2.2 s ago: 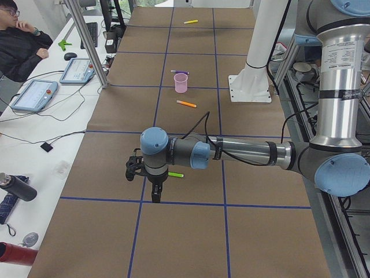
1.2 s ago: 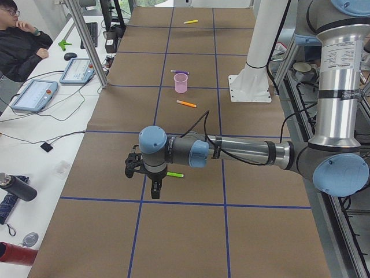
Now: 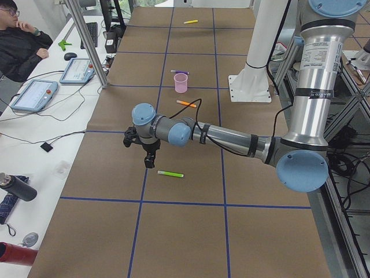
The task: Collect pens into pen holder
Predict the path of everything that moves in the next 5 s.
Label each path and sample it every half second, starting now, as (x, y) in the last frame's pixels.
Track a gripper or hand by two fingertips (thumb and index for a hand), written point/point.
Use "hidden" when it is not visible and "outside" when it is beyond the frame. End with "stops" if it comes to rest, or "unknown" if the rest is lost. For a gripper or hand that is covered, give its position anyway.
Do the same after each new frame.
green pen: (171, 174) (171, 174) (171, 174) (171, 174) (171, 174) (171, 174) (171, 174) (171, 172) (170, 159) (169, 145) (162, 123)
robot's left gripper: (152, 167)/(157, 150) (154, 171)/(159, 156) (155, 178)/(159, 162) (156, 183)/(160, 168) (160, 182)/(164, 167) (163, 179)/(167, 167) (165, 176)/(167, 170) (166, 173)/(167, 170) (166, 165)/(167, 163) (160, 140)/(161, 138) (151, 114)/(152, 111)
robot's right gripper: (186, 5)/(187, 1) (186, 6)/(187, 1) (186, 6)/(187, 2) (185, 7)/(187, 3) (186, 8)/(187, 4) (185, 8)/(186, 4) (185, 8)/(186, 4) (185, 8)/(186, 4) (185, 8)/(186, 4) (182, 8)/(183, 4) (179, 12)/(179, 8)

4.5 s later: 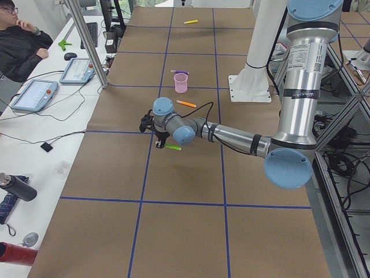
green pen: (169, 146) (162, 124) (155, 101) (150, 85) (151, 82) (153, 80) (155, 79) (157, 77) (158, 77) (160, 72) (165, 65)
robot's left gripper: (161, 141)/(162, 139) (151, 115)/(152, 112) (146, 95)/(146, 93) (144, 85)/(145, 82) (145, 83)/(146, 81) (149, 80)/(149, 78) (151, 78)/(152, 75) (151, 78)/(152, 75) (152, 78)/(153, 76) (152, 75)/(153, 72) (159, 66)/(160, 64)
robot's right gripper: (182, 8)/(183, 4) (179, 12)/(179, 7) (183, 17)/(181, 13) (185, 22)/(182, 17) (187, 24)/(184, 20) (188, 25)/(185, 21) (188, 26)/(187, 23) (188, 26)/(187, 24) (188, 25)/(187, 25) (187, 25)/(186, 25) (182, 22)/(181, 21)

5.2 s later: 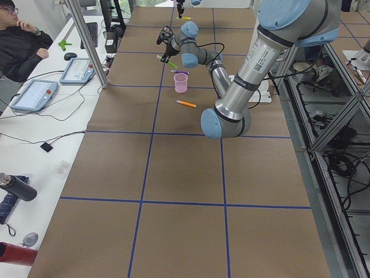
green pen: (166, 62) (169, 66) (172, 70) (175, 74) (177, 77) (180, 81) hidden hidden hidden hidden hidden
yellow pen: (184, 18) (183, 17) (182, 17) (181, 16) (179, 15) (176, 14) (173, 13) (169, 13) (165, 13) (166, 20) (166, 26)
robot's left gripper: (161, 62)/(162, 60) (169, 61)/(169, 58) (169, 66)/(170, 64) (170, 72)/(171, 70) (171, 74)/(172, 73) (171, 76)/(176, 68) (172, 79)/(178, 69) (170, 89)/(175, 78) (171, 97)/(176, 87) (174, 101)/(180, 91) (176, 104)/(182, 95)
robot's right gripper: (181, 21)/(180, 20) (179, 20)/(178, 19) (178, 19)/(178, 19) (177, 19)/(177, 18) (176, 18)/(176, 18) (174, 17)/(173, 16) (168, 10)/(167, 10) (164, 6)/(164, 6) (161, 16)/(160, 15) (160, 23)/(160, 23) (162, 28)/(161, 28)

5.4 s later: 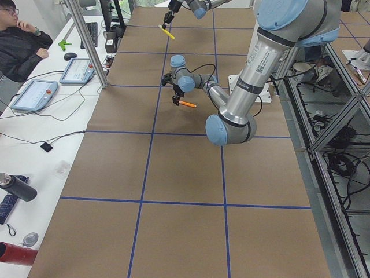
orange pen: (186, 104) (186, 104) (186, 104) (186, 104) (186, 104) (182, 101) (178, 98) (174, 96) (169, 96) (165, 96) (165, 96)
yellow pen: (166, 32) (167, 34) (168, 35) (168, 35) (168, 35) (167, 35) (167, 35) (168, 43) (170, 54) (172, 61) hidden
robot's left gripper: (178, 106)/(183, 98) (180, 106)/(185, 100) (182, 106)/(186, 100) (184, 105)/(186, 100) (184, 106)/(186, 102) (184, 105)/(185, 103) (178, 100)/(179, 98) (167, 96)/(168, 94) (162, 96)/(163, 94) stops
robot's right gripper: (163, 31)/(163, 30) (165, 33)/(164, 33) (165, 34)/(164, 34) (165, 34)/(164, 34) (165, 34)/(164, 34) (165, 34)/(164, 34) (164, 33)/(163, 33) (164, 39)/(163, 39) (169, 53)/(168, 52) (170, 62)/(170, 62) (173, 69)/(173, 68)

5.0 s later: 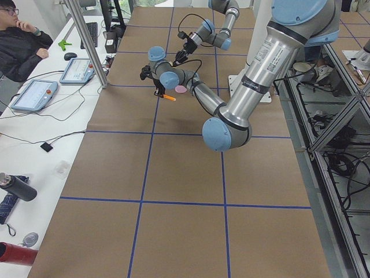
orange pen: (165, 96) (165, 96) (165, 92) (164, 82) (165, 75) (167, 69) (168, 64) (170, 66) (172, 69) (174, 72) (178, 78)
hand on the left: (17, 25)/(17, 21) (17, 25)/(17, 21) (17, 26)/(17, 23) (19, 30)/(15, 29) (18, 30)/(14, 28) (16, 29)/(12, 25) (15, 27)/(11, 22) stops
robot's left gripper: (162, 98)/(163, 96) (162, 98)/(163, 96) (162, 96)/(163, 94) (160, 86)/(162, 84) (157, 67)/(158, 65) (162, 62)/(162, 60) (166, 65)/(166, 62) (165, 67)/(166, 65) (168, 68)/(169, 66) (171, 72)/(172, 70) (171, 75)/(172, 73)
robot's right gripper: (174, 69)/(173, 68) (175, 73)/(173, 70) (177, 69)/(172, 66) (172, 62)/(168, 60) (168, 55)/(169, 52) (169, 55)/(173, 51) (171, 59)/(175, 54) (171, 66)/(175, 60) (170, 70)/(174, 64) (170, 72)/(174, 66) (171, 73)/(175, 67)

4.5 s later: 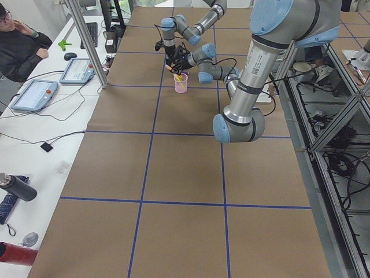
orange pen: (173, 72) (177, 78) (181, 83) (181, 83) (181, 83) (181, 83) (181, 83) (181, 83) (181, 83) (181, 83) hidden
purple pen: (180, 72) (180, 72) (180, 72) (180, 72) (180, 72) (180, 72) (180, 72) hidden hidden hidden (168, 52)
robot's left gripper: (171, 72)/(171, 70) (171, 75)/(172, 73) (171, 76)/(172, 72) (171, 77)/(175, 66) (172, 75)/(175, 64) (172, 74)/(175, 63) (172, 71)/(175, 62) (172, 70)/(175, 61) (169, 74)/(173, 66) (162, 95)/(166, 86) (159, 113)/(163, 104)
robot's right gripper: (170, 72)/(174, 66) (171, 73)/(175, 67) (172, 73)/(175, 67) (172, 74)/(175, 69) (173, 75)/(175, 71) (174, 76)/(176, 72) (174, 76)/(176, 73) (175, 75)/(175, 74) (172, 70)/(173, 69) (169, 63)/(169, 62) (164, 52)/(164, 52)

